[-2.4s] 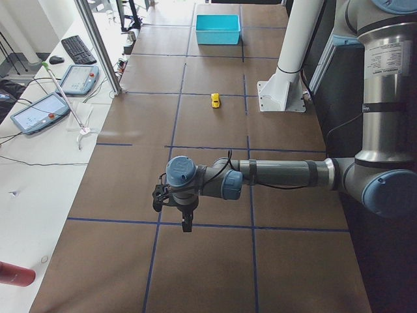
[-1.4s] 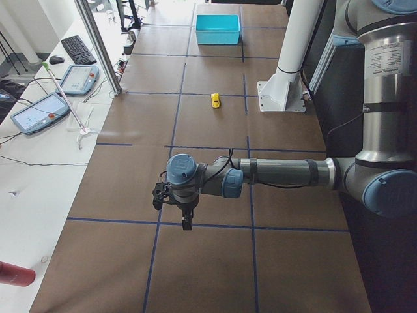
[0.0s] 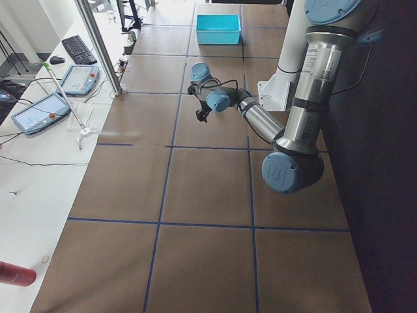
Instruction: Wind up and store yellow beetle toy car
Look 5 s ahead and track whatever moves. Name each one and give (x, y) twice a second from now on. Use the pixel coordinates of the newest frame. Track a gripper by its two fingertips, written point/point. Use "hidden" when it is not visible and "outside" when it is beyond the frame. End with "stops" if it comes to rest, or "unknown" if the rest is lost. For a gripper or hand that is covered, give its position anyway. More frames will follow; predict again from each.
robot's left gripper: (205, 122)/(218, 111) (217, 98)/(230, 89) (213, 82)/(225, 73) (206, 78)/(221, 74) (205, 83)/(220, 84) (209, 89)/(223, 91) (208, 93)/(222, 94) (209, 94)/(223, 96) (209, 95)/(223, 96) (211, 97)/(222, 98) (211, 96)/(218, 96)

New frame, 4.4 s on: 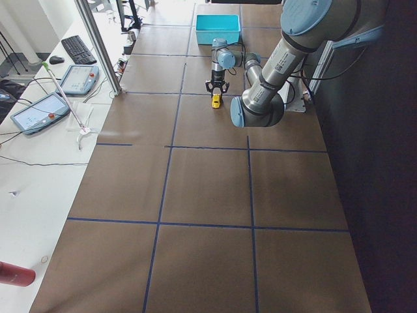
yellow beetle toy car: (216, 101) (213, 99) (208, 93) (206, 91) (207, 91) (207, 91) (207, 92) (207, 93) (207, 94) stops
robot's left gripper: (210, 97)/(222, 97) (211, 96)/(219, 97) (203, 90)/(211, 91) (202, 85)/(209, 86) (204, 85)/(211, 86) (203, 87)/(211, 87) (204, 87)/(211, 88) (204, 88)/(211, 89) (203, 89)/(211, 90) (203, 90)/(211, 91) (203, 92)/(211, 93)

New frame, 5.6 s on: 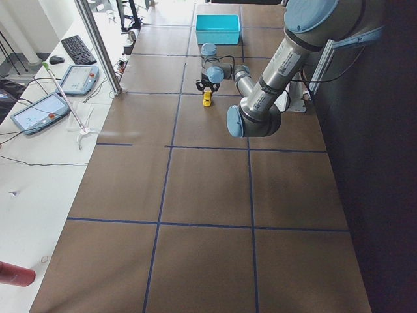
yellow beetle toy car: (207, 98) (207, 100) (207, 102) (207, 104) (207, 107) (207, 109) (207, 111) (207, 106) (208, 102) (210, 83) (213, 48)
robot's left gripper: (203, 94)/(211, 95) (203, 97)/(211, 97) (203, 98)/(210, 99) (203, 100)/(211, 101) (203, 103)/(210, 103) (202, 105)/(210, 106) (203, 108)/(211, 108) (203, 109)/(211, 110) (201, 108)/(212, 108) stops

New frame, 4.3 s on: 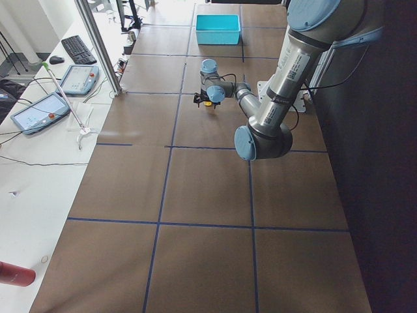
yellow beetle toy car: (208, 100) (212, 62) (213, 48) stops
robot's left gripper: (199, 106)/(214, 108) (199, 106)/(213, 108) (199, 106)/(213, 108) (197, 106)/(212, 107) (190, 114)/(206, 114) (182, 139)/(198, 135) (179, 178)/(195, 166) (179, 207)/(192, 190) (181, 219)/(185, 198) (189, 235)/(186, 211) (191, 241)/(187, 217)
robot's right gripper: (208, 1)/outside (208, 1)/outside (208, 1)/outside (208, 1)/outside (207, 1)/outside outside (204, 1)/outside (206, 13)/(202, 7) (212, 29)/(203, 25) (217, 39)/(206, 36) (218, 44)/(206, 42)

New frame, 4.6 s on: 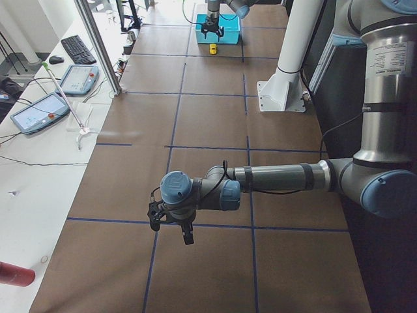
yellow beetle toy car: (213, 49) (213, 49) (213, 49) (213, 49) (214, 49) (215, 42) (215, 30) (217, 20) (219, 18) (219, 23) (219, 27)
robot's right gripper: (218, 40)/(206, 38) (218, 44)/(206, 43) (219, 46)/(207, 45) (220, 48)/(209, 47) (220, 49)/(209, 48) (217, 49)/(211, 49) (216, 35)/(210, 34) (220, 18)/(214, 17) (222, 19)/(216, 19) (222, 24)/(217, 24) (222, 29)/(216, 29)

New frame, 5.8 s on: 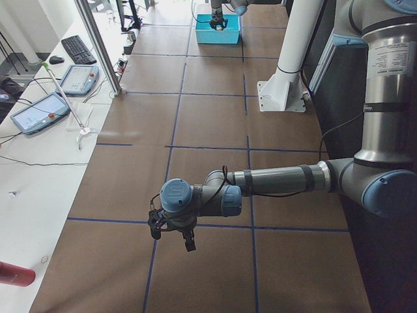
robot's right gripper: (222, 32)/(217, 32) (223, 32)/(216, 32) (224, 29)/(213, 30) (225, 17)/(213, 16) (225, 2)/outside outside outside outside outside outside outside

